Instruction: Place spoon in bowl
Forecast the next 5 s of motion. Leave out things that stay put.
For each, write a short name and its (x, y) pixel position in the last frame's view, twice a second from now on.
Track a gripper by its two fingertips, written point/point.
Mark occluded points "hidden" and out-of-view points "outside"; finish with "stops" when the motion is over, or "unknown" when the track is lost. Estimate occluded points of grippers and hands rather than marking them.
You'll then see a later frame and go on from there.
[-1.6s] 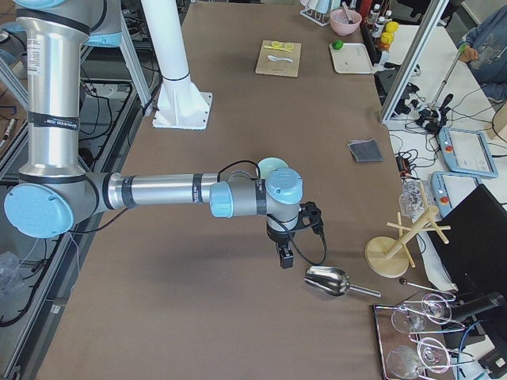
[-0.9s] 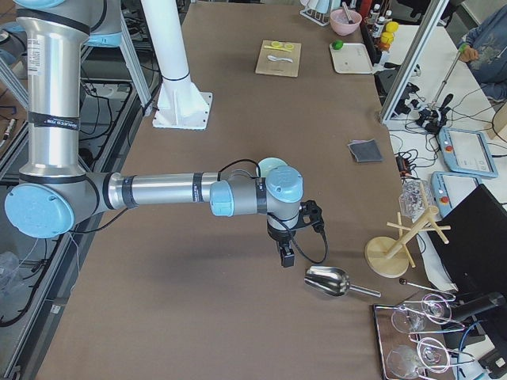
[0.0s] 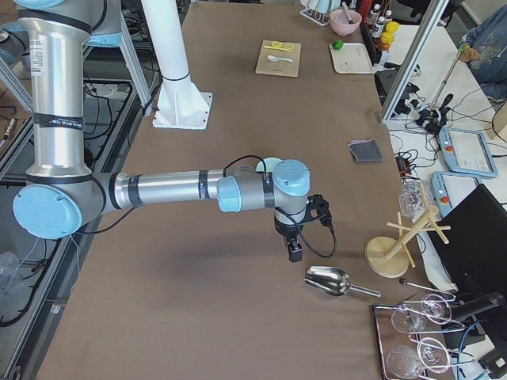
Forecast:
light green bowl: (273, 172) (273, 172) (273, 172) (273, 172) (273, 170) (273, 161) (274, 152) (272, 137) (267, 114) stops
robot's left gripper: outside/(280, 1) outside outside/(283, 3) (286, 18)/(284, 24) (285, 33)/(283, 40) (282, 40)/(280, 47) (281, 46)/(278, 53) (280, 54)/(278, 61) (278, 60)/(276, 65) (278, 64)/(277, 65) (280, 76)/(280, 77)
robot's right gripper: (283, 232)/(292, 258) (283, 231)/(292, 257) (284, 209)/(292, 234) (283, 189)/(286, 210) (278, 174)/(280, 193) (273, 177)/(275, 191) (269, 179)/(269, 181) (275, 145)/(275, 146) (265, 121)/(265, 122) (262, 116)/(262, 116) (264, 115)/(263, 117)

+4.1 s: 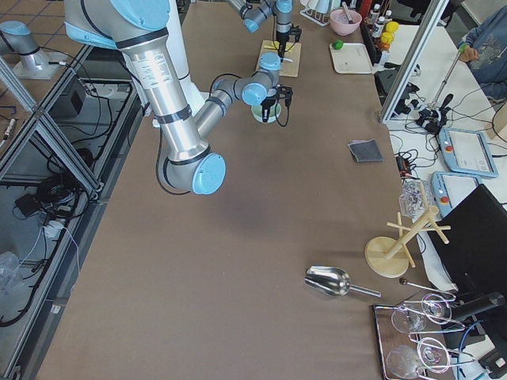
white spoon: (279, 59) hidden hidden hidden hidden hidden hidden (275, 109) stops
robot's left gripper: (277, 61)/(276, 65) (278, 64)/(278, 65) (278, 78)/(278, 80) (267, 97)/(267, 99) (272, 94)/(270, 99) (293, 53)/(290, 60) (304, 13)/(298, 22) (292, 4)/(287, 10) stops
robot's right gripper: (264, 120)/(263, 120) (262, 116)/(262, 116) (265, 114)/(265, 117) (282, 111)/(281, 126) (291, 130)/(290, 150) (303, 165)/(306, 186) (310, 214)/(319, 238) (309, 238)/(319, 264) (305, 247)/(314, 274) (300, 252)/(308, 279) (297, 254)/(304, 282)

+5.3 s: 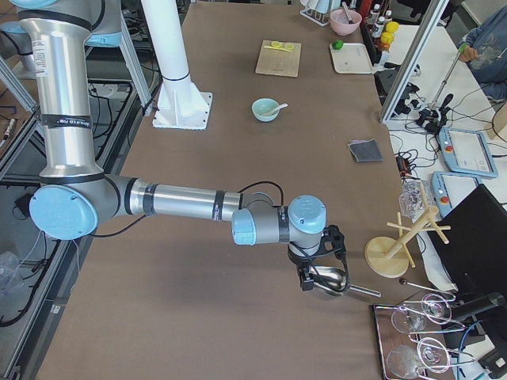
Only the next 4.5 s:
robot's right gripper: (295, 256)/(302, 284) (291, 258)/(296, 286) (289, 253)/(293, 282) stops

